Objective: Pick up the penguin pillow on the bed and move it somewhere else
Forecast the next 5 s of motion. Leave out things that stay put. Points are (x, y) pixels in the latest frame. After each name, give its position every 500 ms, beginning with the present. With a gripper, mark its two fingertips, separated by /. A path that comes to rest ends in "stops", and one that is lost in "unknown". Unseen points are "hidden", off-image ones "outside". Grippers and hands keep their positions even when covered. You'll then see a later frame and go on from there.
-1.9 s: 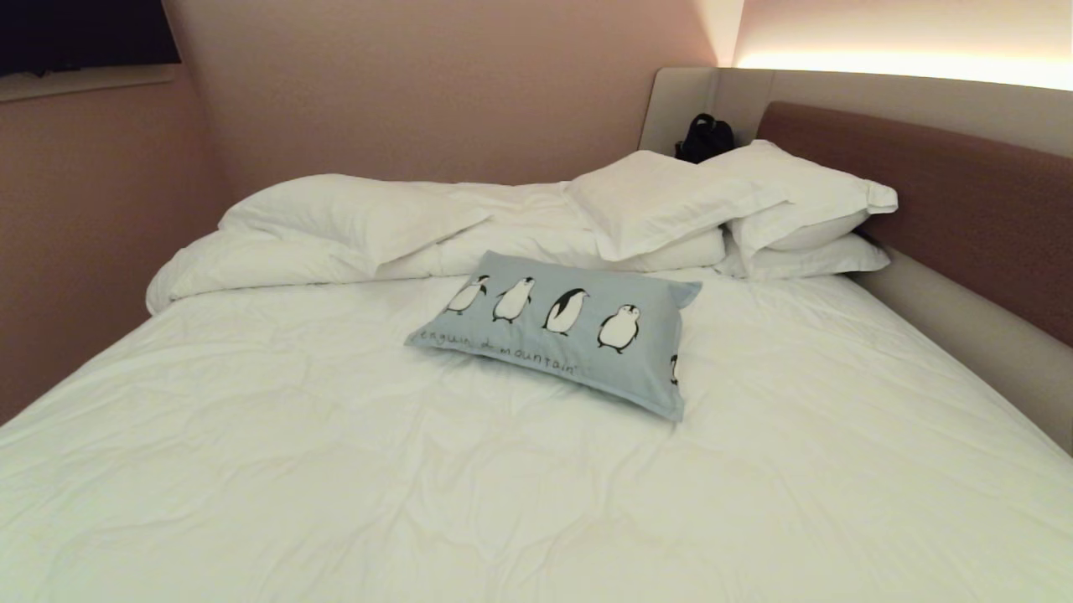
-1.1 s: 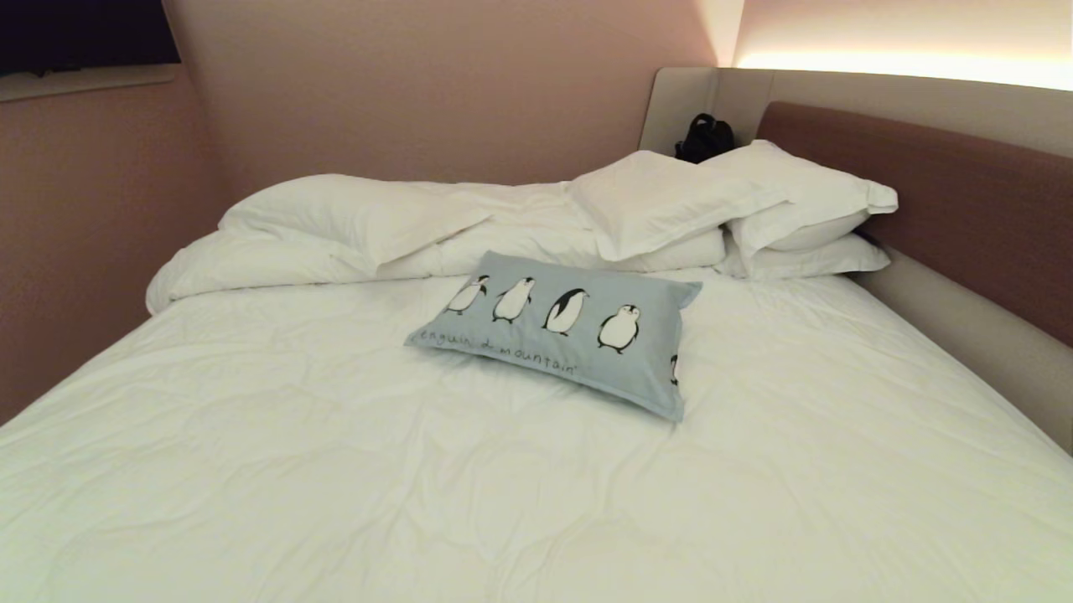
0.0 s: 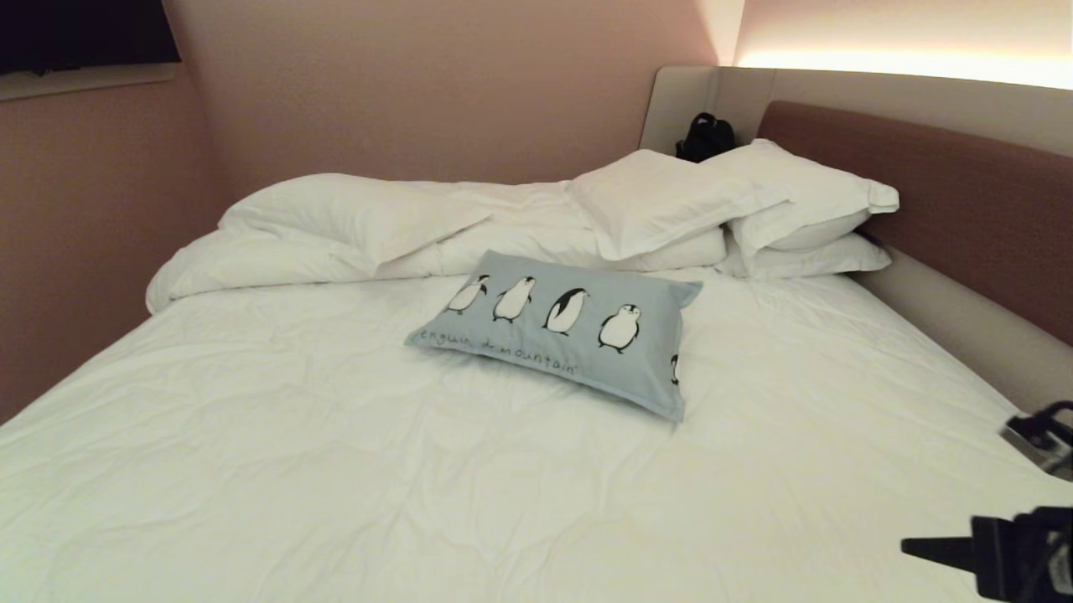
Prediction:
robot's right gripper: (909, 530)/(909, 530) (774, 405)/(774, 405) (731, 361)/(731, 361) (712, 373)/(720, 375) (678, 380)/(708, 384) (658, 389)/(695, 393) (645, 385)/(684, 388) (638, 379)/(677, 381) (646, 375)/(662, 376) (655, 364)/(655, 364) (681, 348)/(681, 348)

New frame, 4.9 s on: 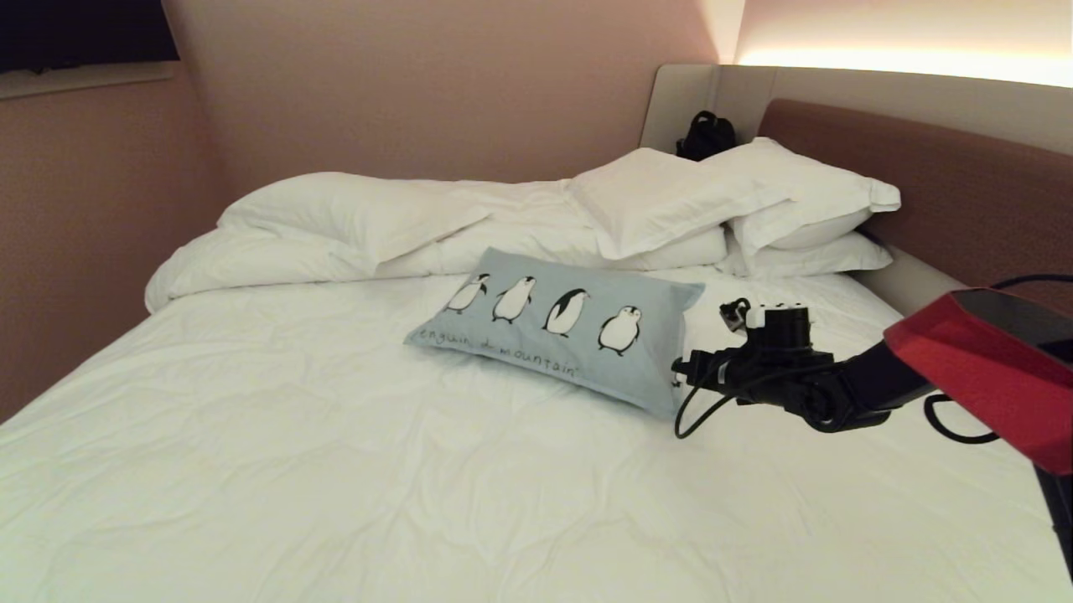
robot's right gripper: (676, 350)/(677, 350) (714, 341)/(714, 341) (696, 340)/(708, 343) (668, 339)/(698, 347) (655, 346)/(694, 349) (629, 336)/(672, 328) (619, 347)/(662, 335) (621, 361)/(664, 348) (632, 365)/(657, 356) (645, 360)/(645, 360) (652, 352)/(652, 352)

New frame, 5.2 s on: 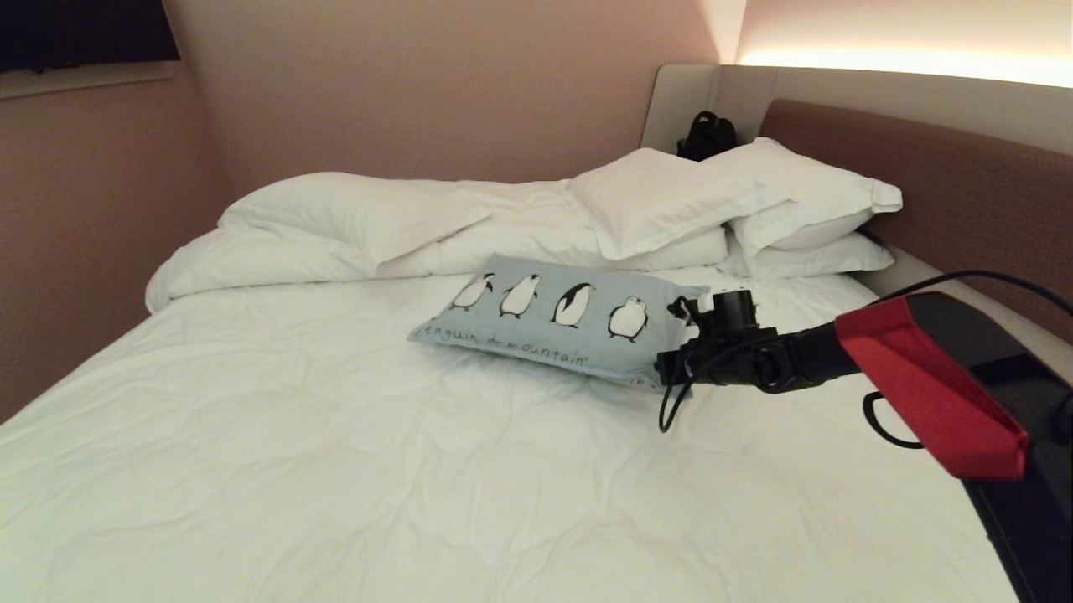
blue penguin pillow: (573, 322) (601, 327) (659, 355) (667, 403) (676, 451) (682, 489) stops
robot's right gripper: (662, 346)/(662, 346) (702, 322)/(702, 322) (785, 331)/(785, 331) (894, 516)/(894, 516) outside (892, 561)/(933, 535) (778, 402)/(841, 402) (654, 354)/(729, 380) (657, 401)/(741, 445) (655, 406)/(731, 459) (653, 426)/(724, 473)

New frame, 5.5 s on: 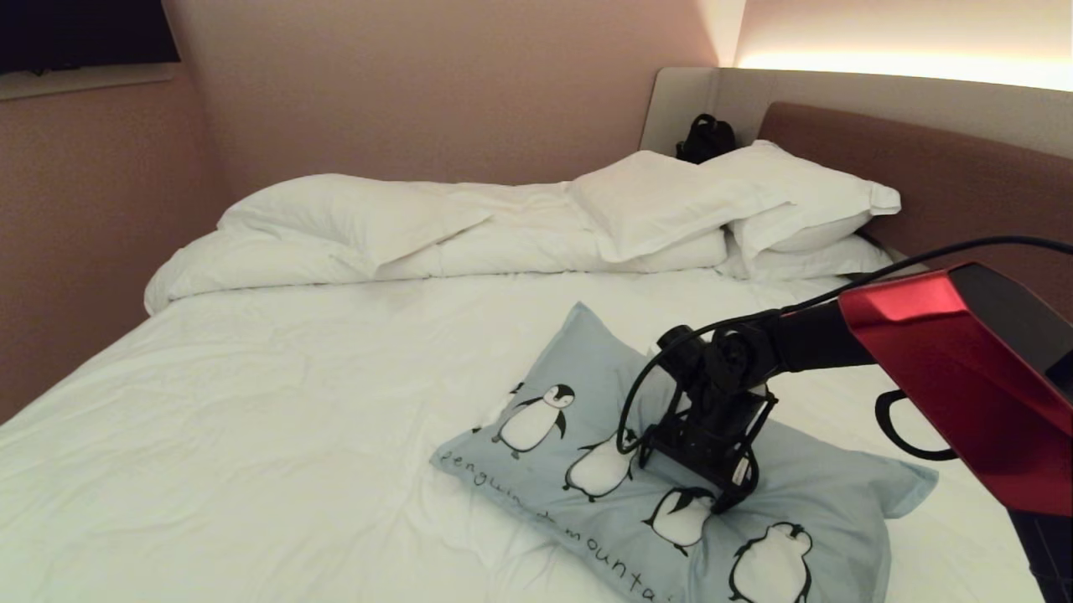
blue penguin pillow: (679, 492) (677, 492) (676, 492) (674, 492) (678, 487) (697, 482) (763, 482) (826, 446) (889, 435) (911, 420) (933, 404)
robot's right gripper: (653, 449)/(724, 490) (652, 462)/(722, 500) (662, 475)/(703, 497) (678, 483)/(685, 487) (687, 467)/(687, 467) (701, 439)/(701, 439) (730, 406)/(730, 406) (797, 361)/(797, 362) (867, 342)/(867, 342) (923, 328)/(924, 328) (954, 319)/(955, 319)

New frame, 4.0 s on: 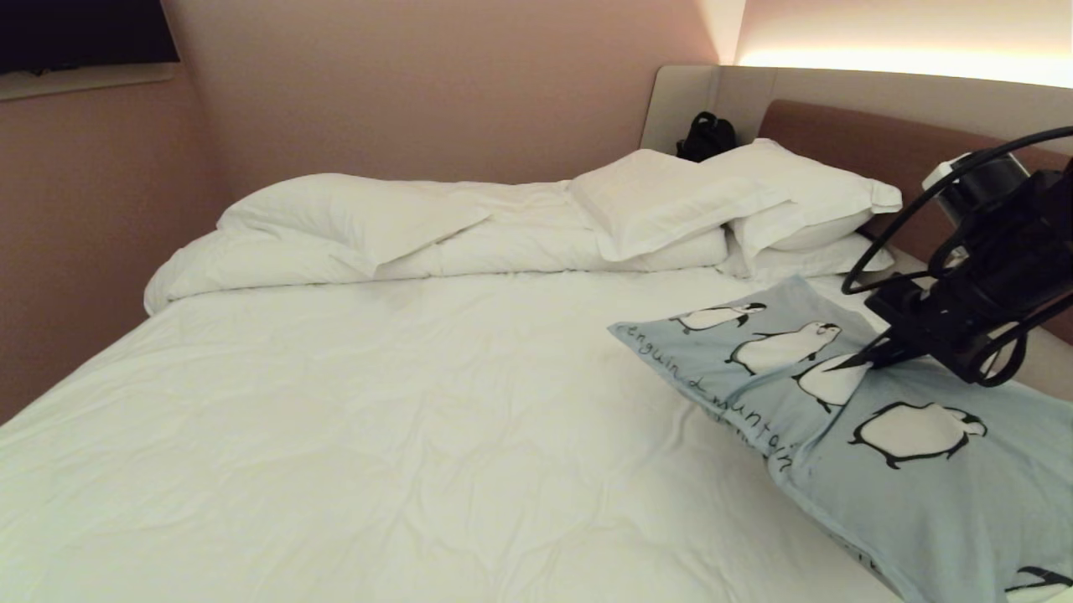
blue penguin pillow: (889, 435) (911, 420) (933, 404) (951, 386) (960, 394) (964, 399) (963, 399) (967, 400) (974, 401) (983, 401) (987, 407)
robot's right gripper: (867, 342)/(867, 342) (923, 328)/(924, 328) (954, 319)/(955, 319) (976, 304)/(976, 304) (983, 309)/(983, 309) (987, 313)/(987, 313) (989, 314)/(990, 314) (994, 314)/(994, 314) (993, 316)/(994, 316) (1011, 315)/(1012, 315) (1011, 323)/(1012, 324)

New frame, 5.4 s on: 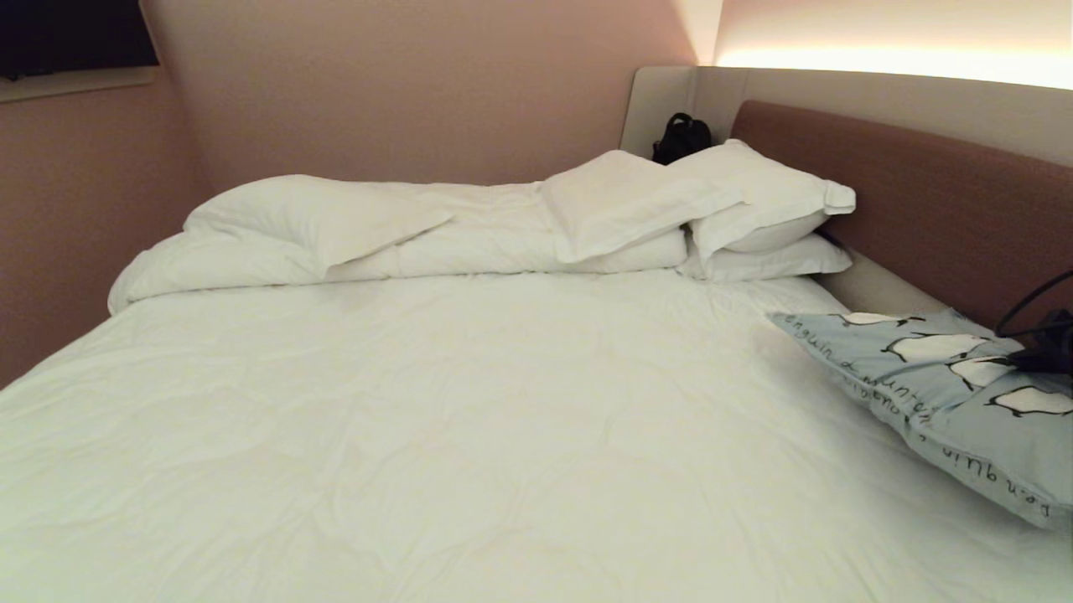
blue penguin pillow: (982, 414) (973, 423) (966, 431) (974, 440) (968, 453) stops
robot's right gripper: (1006, 333)/(1006, 333) (996, 344)/(996, 344) (990, 372)/(990, 372) (987, 367)/(1007, 386) (1023, 316)/outside outside (1058, 287)/(1058, 287) (983, 327)/(983, 327) (1051, 337)/(1051, 337) outside outside

